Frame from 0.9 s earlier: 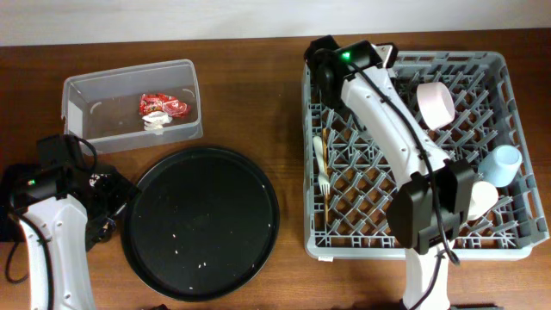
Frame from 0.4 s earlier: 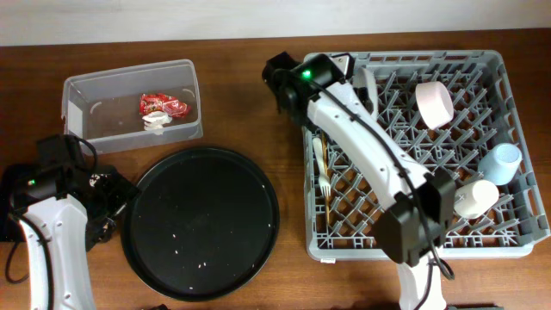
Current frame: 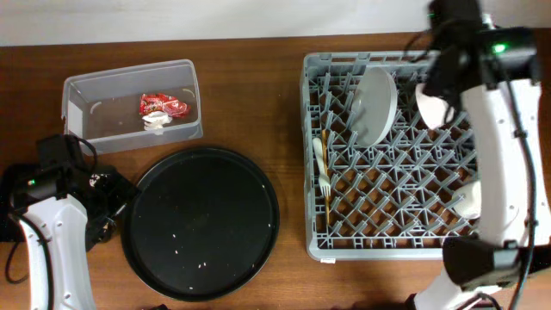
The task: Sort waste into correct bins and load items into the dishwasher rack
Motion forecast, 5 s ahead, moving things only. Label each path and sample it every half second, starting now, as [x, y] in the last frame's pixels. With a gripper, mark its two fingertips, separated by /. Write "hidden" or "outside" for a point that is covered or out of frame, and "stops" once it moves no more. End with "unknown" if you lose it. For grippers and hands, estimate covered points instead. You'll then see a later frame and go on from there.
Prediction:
pale grey plate: [374, 106] [355, 110] [347, 112] stops
robot's left gripper: [99, 235]/[132, 199] [99, 235]/[132, 199] [99, 235]/[132, 199] [137, 170]/[184, 161] [108, 188]/[158, 173] [113, 240]/[160, 221] [120, 260]/[166, 240] stops
robot's right gripper: [445, 89]/[481, 103] [372, 97]/[399, 101] [369, 103]/[402, 102] [430, 107]/[475, 121] [422, 132]/[471, 142] [419, 199]/[467, 209] [416, 199]/[464, 209] [407, 202]/[459, 200] [394, 181]/[440, 179] [383, 189]/[427, 186] [383, 189]/[427, 186]

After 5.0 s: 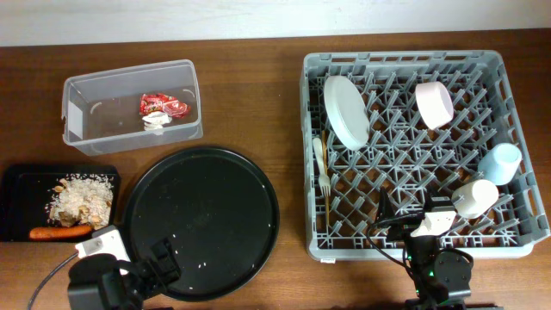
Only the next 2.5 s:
robot's left gripper: [121, 260]/[167, 240] [121, 240]/[166, 222] [130, 187]/[180, 186] [140, 196]/[188, 197] stops

